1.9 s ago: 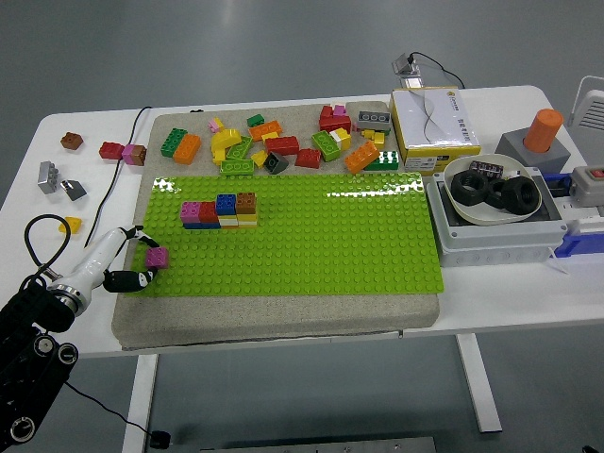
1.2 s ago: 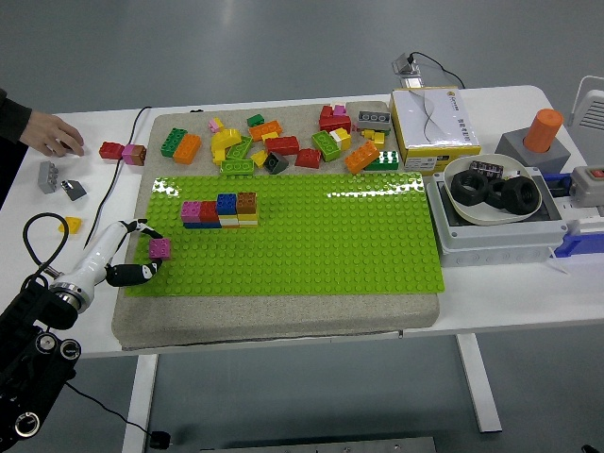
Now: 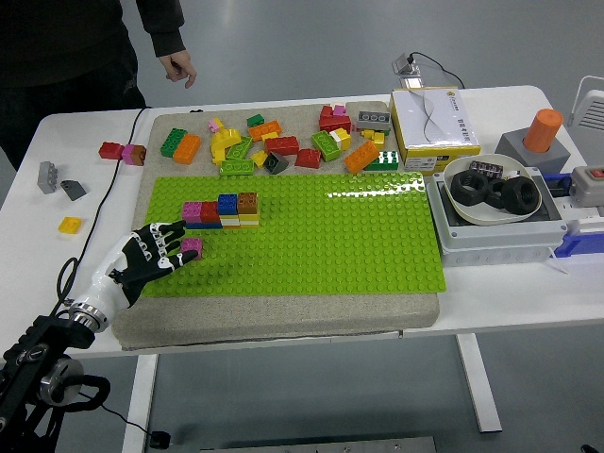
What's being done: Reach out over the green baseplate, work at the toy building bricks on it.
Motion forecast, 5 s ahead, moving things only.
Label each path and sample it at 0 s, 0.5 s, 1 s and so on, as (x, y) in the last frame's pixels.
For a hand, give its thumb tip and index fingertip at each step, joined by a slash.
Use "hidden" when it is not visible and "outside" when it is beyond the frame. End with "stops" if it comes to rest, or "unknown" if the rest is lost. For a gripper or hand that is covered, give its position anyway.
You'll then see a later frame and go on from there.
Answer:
brown square brick: hidden (21, 140) (3, 183) (2, 186) (2, 188) (2, 189) (2, 188) (1, 184) (5, 174) (1, 179) hidden
left robot hand: (196, 254)/(185, 223) (104, 221)/(118, 175) (77, 208)/(89, 159) (157, 231)/(152, 182) (192, 250)/(184, 206) (166, 260)/(171, 228) (166, 261)/(172, 236) (173, 264)/(179, 231) (179, 266)/(186, 234) (187, 266)/(193, 239) (188, 264)/(193, 239)
right robot hand: (587, 451)/(583, 446) (587, 451)/(583, 446) (587, 451)/(583, 446) (589, 451)/(586, 445) (591, 451)/(588, 443) (592, 451)/(590, 441) (594, 451)/(591, 438) stops
human hand on the left: outside (34, 133)/(24, 150) (14, 176)/(3, 192) (13, 179)/(2, 194) (12, 180)/(1, 195) (12, 180)/(0, 195) (11, 179)/(0, 195) (8, 176)/(0, 191) (15, 167)/(9, 185) (5, 174)/(9, 184) (5, 174)/(9, 184)
human hand on the right: (175, 78)/(187, 87) (173, 82)/(177, 87) (120, 108)/(131, 109) (126, 104)/(132, 106) stops

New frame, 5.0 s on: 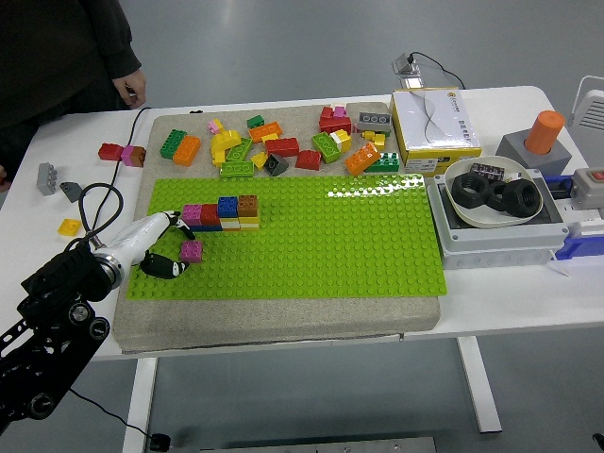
pink square brick: (192, 250) (192, 252) (190, 252) (189, 245) (166, 216) (185, 199) (200, 201) (208, 204) stops
left robot hand: (188, 264)/(193, 239) (190, 265)/(195, 242) (189, 264)/(193, 241) (188, 258)/(192, 234) (166, 227)/(169, 205) (185, 211)/(187, 188) (199, 214)/(202, 190) (208, 216)/(210, 193) (206, 218)/(210, 195) (206, 220)/(210, 195) (205, 219)/(208, 188)
right robot hand: (598, 451)/(594, 435) (598, 451)/(592, 433) (598, 451)/(593, 431) (598, 451)/(592, 432) (598, 451)/(592, 432) (596, 450)/(590, 428) (592, 450)/(588, 428) (588, 450)/(587, 427) stops
human hand on the left: (5, 174)/(9, 184) (4, 174)/(9, 184) (3, 170)/(2, 183) outside outside (55, 253)/(45, 288) (54, 246)/(49, 284) (54, 242)/(51, 281) outside outside outside
human hand on the right: (129, 103)/(133, 107) (129, 105)/(134, 108) (126, 104)/(132, 108) (131, 104)/(141, 109) (121, 81)/(126, 88) (13, 87)/(19, 93) (8, 79)/(13, 86) (22, 88)/(29, 94) (54, 104)/(67, 106) (57, 78)/(66, 79) (11, 85)/(22, 83)

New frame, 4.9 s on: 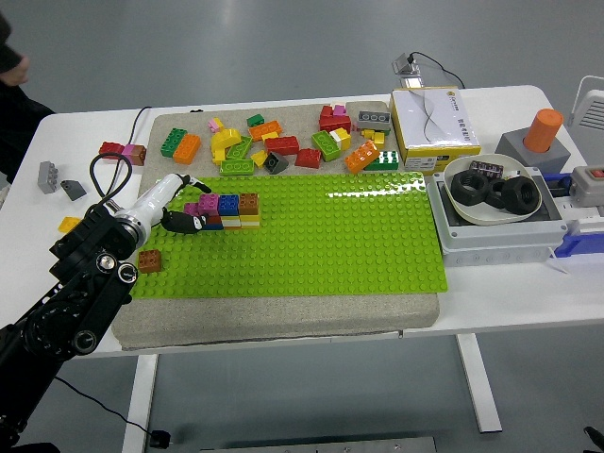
left robot hand: (206, 220)/(210, 192) (204, 216)/(201, 172) (193, 197)/(176, 133) (160, 151)/(127, 95) (176, 165)/(154, 152) (209, 186)/(182, 175) (229, 201)/(202, 191) (233, 208)/(206, 198) (235, 212)/(208, 202) (238, 214)/(211, 204) (236, 203)/(209, 194)
right robot hand: (584, 450)/(585, 428) (585, 451)/(585, 429) (588, 451)/(586, 431) (595, 451)/(590, 435) outside outside outside outside (601, 451)/(597, 451) stops

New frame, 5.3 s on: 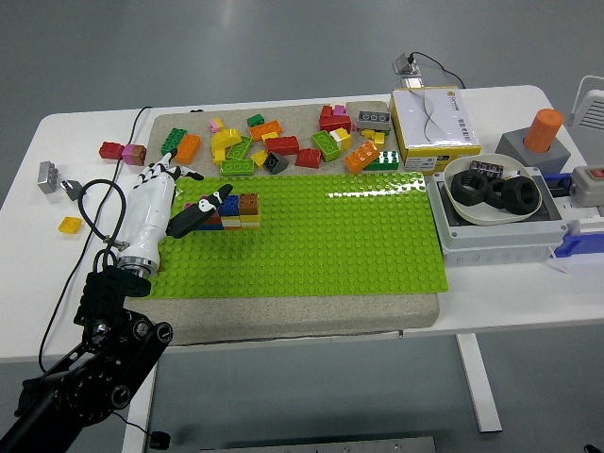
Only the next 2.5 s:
left robot hand: (230, 186)/(203, 178) (199, 197)/(181, 191) (192, 190)/(181, 184) (183, 189)/(173, 185) (187, 194)/(174, 190) (181, 204)/(163, 201)
right robot hand: (601, 451)/(596, 451) outside (571, 451)/(565, 448) outside (572, 451)/(567, 450) outside

